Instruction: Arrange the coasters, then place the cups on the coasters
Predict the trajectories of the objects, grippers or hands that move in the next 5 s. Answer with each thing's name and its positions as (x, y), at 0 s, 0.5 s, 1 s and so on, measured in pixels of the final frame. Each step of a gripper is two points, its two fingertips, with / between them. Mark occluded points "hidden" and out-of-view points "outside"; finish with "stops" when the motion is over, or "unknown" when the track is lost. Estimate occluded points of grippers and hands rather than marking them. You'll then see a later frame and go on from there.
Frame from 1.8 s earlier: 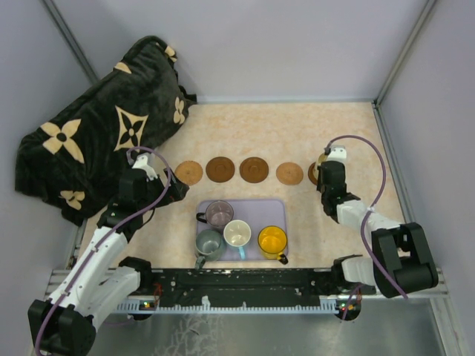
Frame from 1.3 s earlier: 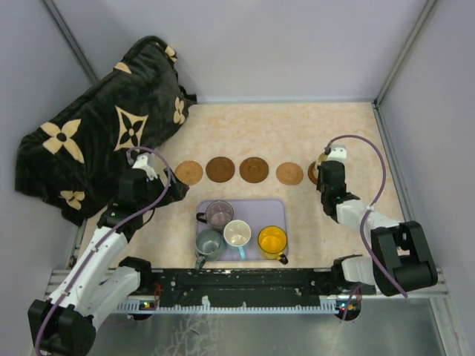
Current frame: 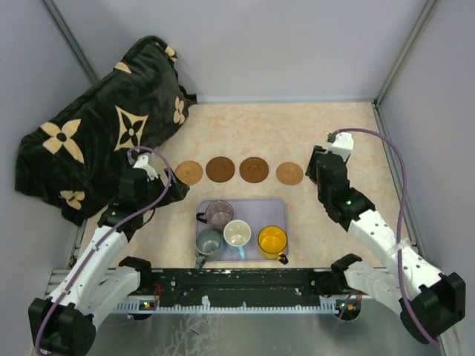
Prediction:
yellow glass mug: (272, 243) (272, 243) (272, 243) (272, 243) (272, 243) (272, 241) (274, 238) (273, 232) (276, 208) (285, 179) (291, 164)
robot's right gripper: (314, 159)/(329, 162) (286, 207)/(300, 207) (280, 238)/(295, 234) (272, 256)/(287, 249) (270, 261)/(285, 255) (273, 258)/(285, 254) (278, 255)/(281, 254) (276, 251)/(280, 250) (275, 222)/(279, 221) (286, 189)/(289, 189) (288, 174)/(292, 174)

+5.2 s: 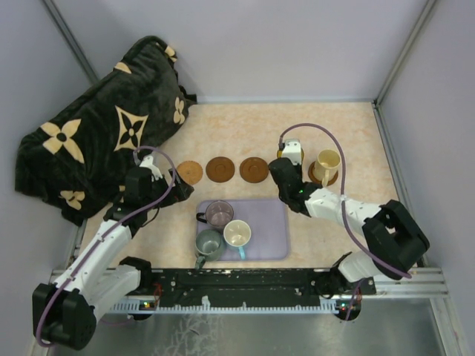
robot's right gripper: (289, 171)/(293, 171) (289, 175)/(292, 175) (290, 177)/(294, 177) (289, 176)/(292, 176) (289, 177)/(292, 177) (289, 176)/(292, 176) (285, 177)/(300, 178) (288, 174)/(304, 176) (282, 178)/(299, 180) (254, 224)/(270, 220) (243, 243)/(259, 238)

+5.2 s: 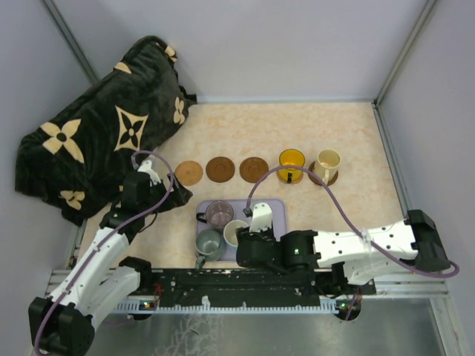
light blue mug with white interior: (237, 236) (237, 236) (237, 236) (237, 236) (238, 235) (242, 232) (252, 215) (262, 183) (257, 163) (252, 156) (250, 157)
robot's right gripper: (239, 247)/(255, 242) (235, 254)/(251, 248) (236, 257)/(251, 252) (234, 255)/(248, 250) (239, 253)/(246, 251) (245, 250)/(249, 249) (253, 234)/(256, 233) (267, 193)/(270, 193) (260, 175)/(263, 174) (248, 164)/(251, 163) (249, 167)/(252, 167)

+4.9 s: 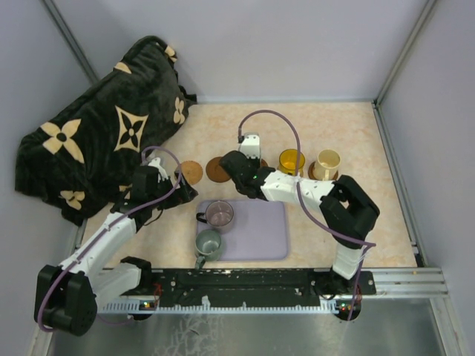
robot's left gripper: (177, 199)/(197, 193) (177, 198)/(197, 192) (177, 198)/(197, 192) (177, 198)/(197, 192) (177, 198)/(197, 192) (177, 198)/(197, 192) (177, 198)/(197, 192) (175, 195)/(195, 190) (177, 200)/(199, 197) (178, 195)/(201, 196) (181, 177)/(203, 188)
robot's right gripper: (248, 167)/(252, 167) (251, 169)/(254, 169) (251, 169)/(254, 169) (251, 170)/(254, 170) (253, 171)/(256, 172) (247, 170)/(259, 170) (245, 169)/(264, 170) (245, 157)/(266, 158) (247, 190)/(267, 188) (249, 200)/(267, 198) (252, 203)/(269, 201)

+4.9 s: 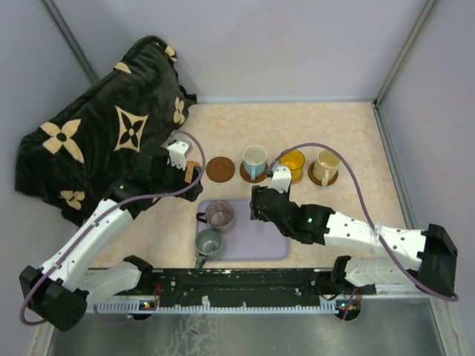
purple glass mug: (218, 215) (218, 215) (218, 215) (218, 215) (218, 215) (220, 215) (222, 215) (224, 211) (222, 197) (218, 179) (214, 161)
robot's left gripper: (180, 179)/(202, 189) (183, 181)/(204, 194) (193, 193)/(205, 206) (192, 196)/(202, 213) (195, 201)/(203, 218) (202, 212)/(207, 223) (207, 215)/(210, 221) (212, 217)/(213, 219) (207, 204)/(209, 207) (213, 185)/(216, 187) (207, 169)/(211, 169)
robot's right gripper: (251, 203)/(269, 201) (255, 204)/(273, 202) (255, 206)/(274, 203) (256, 207)/(275, 204) stops

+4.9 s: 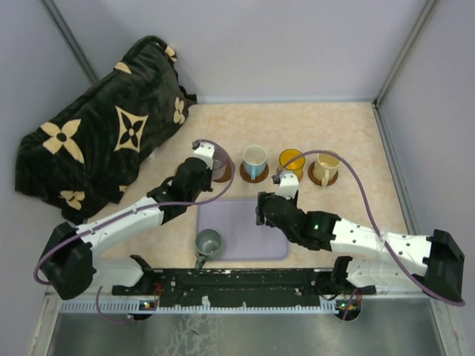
robot's left gripper: (207, 171)/(211, 172) (209, 164)/(212, 164) (212, 167)/(215, 167) (214, 169)/(217, 169) (215, 169)/(219, 169) (217, 170)/(220, 169) (215, 169)/(218, 169) (216, 170)/(219, 170) (215, 171)/(219, 171) (215, 171)/(218, 170) (209, 167)/(225, 164)

